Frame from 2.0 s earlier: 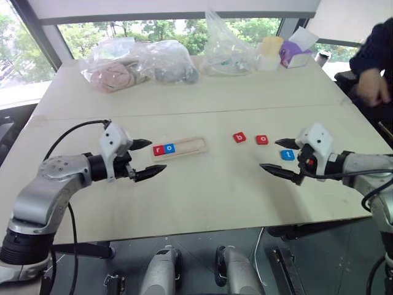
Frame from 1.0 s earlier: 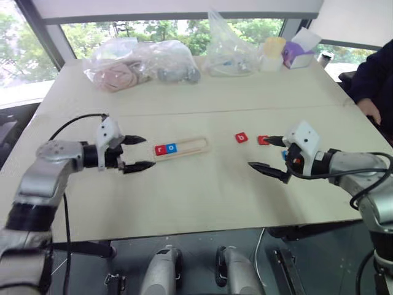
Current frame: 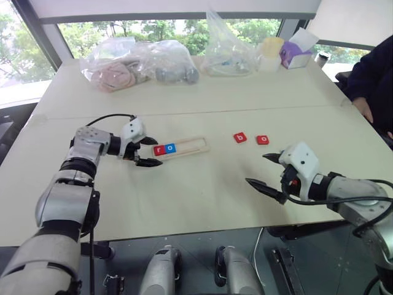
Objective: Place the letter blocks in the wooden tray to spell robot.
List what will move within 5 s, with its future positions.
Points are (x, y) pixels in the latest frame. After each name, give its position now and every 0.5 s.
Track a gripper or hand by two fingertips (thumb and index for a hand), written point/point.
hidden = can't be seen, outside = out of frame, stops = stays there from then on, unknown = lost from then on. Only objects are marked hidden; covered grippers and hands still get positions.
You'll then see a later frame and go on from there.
wooden tray: (181, 149) (181, 149) (182, 149) (197, 156) (211, 165) (218, 170) (220, 174) (221, 173) (220, 174) (217, 174) (216, 173)
red letter r block: (159, 150) (160, 150) (161, 151) (176, 156) (190, 162) (197, 167) (198, 173) (199, 173) (198, 173) (196, 173) (193, 172)
blue letter o block: (170, 148) (171, 148) (173, 149) (187, 155) (201, 162) (208, 167) (210, 172) (211, 172) (210, 173) (208, 172) (205, 171)
left gripper: (158, 143)/(163, 163) (161, 143)/(166, 162) (162, 144)/(168, 162) (177, 149)/(181, 167) (192, 155)/(194, 175) (199, 159)/(200, 180) (200, 164)/(203, 186) (199, 165)/(204, 186) (196, 164)/(203, 187) (184, 158)/(194, 182) (173, 150)/(186, 173)
right gripper: (262, 155)/(245, 179) (263, 155)/(245, 178) (263, 154)/(246, 178) (259, 152)/(241, 176) (253, 155)/(236, 178) (251, 156)/(234, 178) (251, 157)/(233, 179) (249, 157)/(232, 179) (249, 155)/(232, 178) (245, 145)/(230, 161) (240, 137)/(229, 148)
human hand on the left: (371, 115)/(372, 122) (370, 117)/(372, 125) (368, 119)/(371, 127) (375, 123)/(377, 130) (375, 123)/(377, 131) (375, 123)/(376, 130) (375, 123)/(376, 130) (375, 123)/(376, 130) (373, 120)/(375, 128) (369, 117)/(371, 125) (365, 115)/(367, 122)

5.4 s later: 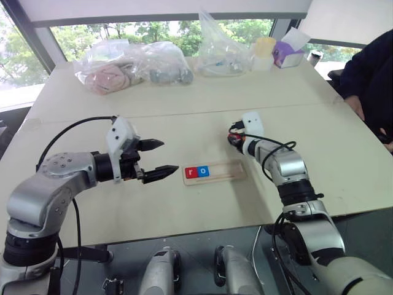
red letter b block: (235, 138) (245, 147) (253, 160) (260, 170) (260, 170) (259, 170) (257, 170) (238, 156) (216, 167) stops
left gripper: (165, 143)/(179, 167) (168, 146)/(181, 171) (171, 150)/(184, 176) (173, 154)/(184, 181) (172, 155)/(183, 182) (170, 156)/(182, 183) (170, 156)/(181, 184) stops
right gripper: (237, 131)/(228, 138) (249, 140)/(235, 147) (259, 151)/(242, 158) (270, 154)/(250, 165) (266, 157)/(253, 172) (262, 160)/(256, 179) (255, 163)/(254, 176) (237, 149)/(236, 162) (214, 159)/(214, 174) (212, 157)/(214, 180) (216, 138)/(212, 163)

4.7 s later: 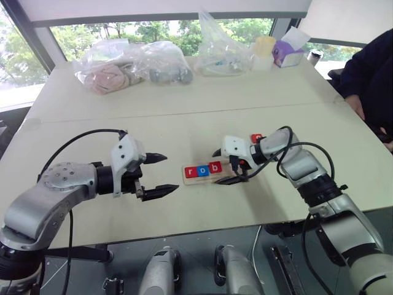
red letter o block: (257, 138) hidden hidden (257, 138) (257, 138) (256, 138) (256, 140) (258, 152) (261, 164) (262, 170) (263, 170)
left gripper: (168, 158)/(179, 186) (168, 158)/(180, 186) (169, 157)/(181, 186) (170, 158)/(181, 186) (170, 157)/(182, 185) (172, 155)/(184, 184) (172, 156)/(184, 185) (174, 157)/(185, 186) stops
right gripper: (212, 156)/(214, 183) (218, 126)/(211, 149) (219, 134)/(212, 157) (231, 127)/(221, 148) (256, 119)/(239, 133) (263, 132)/(245, 139) (258, 136)/(244, 140) (262, 147)/(247, 151) (266, 159)/(250, 162) (270, 161)/(249, 168) (267, 160)/(253, 173)
human hand on the right: (381, 128)/(384, 144) (381, 128)/(384, 144) (380, 127)/(383, 143) (381, 128)/(384, 144) (381, 129)/(385, 145) (382, 130)/(381, 142) (387, 135)/(377, 138) outside outside outside outside

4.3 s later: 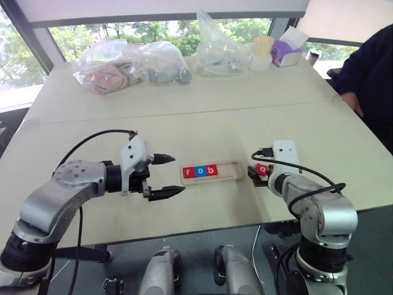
red letter o block: (262, 170) (263, 170) (263, 170) (259, 169) (231, 164) (228, 168) stops
right gripper: (271, 161)/(248, 167) (268, 161)/(251, 171) (265, 160)/(255, 176) (256, 163)/(252, 175) (228, 158)/(229, 173) (225, 162)/(225, 175) (223, 162)/(225, 175) (221, 154)/(223, 179) (226, 152)/(226, 176) (225, 149)/(223, 173) (235, 143)/(234, 167)
human hand on the left: (362, 112)/(360, 117) (363, 113)/(362, 118) (364, 113)/(364, 119) stops

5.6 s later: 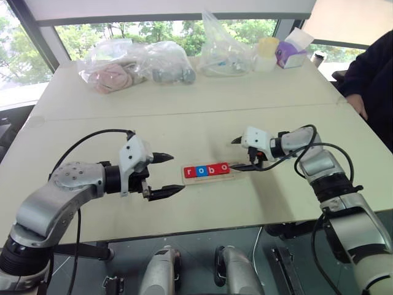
blue letter t block: hidden (284, 154) (284, 154) (283, 154) (282, 155) (262, 167) (262, 171) (262, 171) (262, 171) (252, 167) (236, 164)
right gripper: (231, 143)/(229, 167) (256, 122)/(247, 145) (277, 123)/(262, 139) (283, 137)/(269, 147) (287, 150)/(275, 155) (267, 161)/(253, 166) (267, 160)/(248, 173) (268, 161)/(261, 184) (263, 163)/(261, 181) (254, 161)/(252, 174) (237, 158)/(237, 171)
human hand on the left: (365, 113)/(367, 119) (367, 114)/(364, 119) (362, 110)/(365, 116) (357, 104)/(367, 112) (350, 99)/(364, 110) (353, 103)/(364, 113) (353, 103)/(363, 115) (351, 102)/(358, 114) (352, 102)/(355, 111) (350, 100)/(356, 112) (352, 101)/(354, 110)
human hand on the right: outside (385, 136)/(384, 141) (387, 136)/(382, 140) (383, 133)/(377, 135) (381, 132)/(375, 132) (382, 133)/(375, 133) (382, 133)/(375, 132) (380, 131)/(373, 131) (382, 132)/(375, 132) (378, 129)/(378, 138) (380, 130)/(381, 142)

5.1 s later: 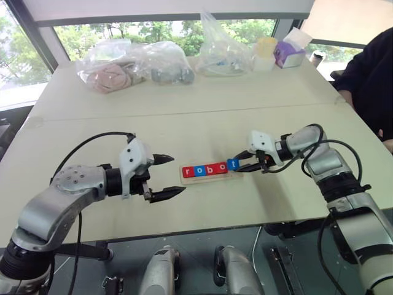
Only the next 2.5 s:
right gripper: (234, 157)/(234, 171) (235, 158)/(236, 173) (235, 148)/(236, 173) (240, 131)/(235, 155) (238, 134)/(233, 157) (235, 135)/(231, 159)

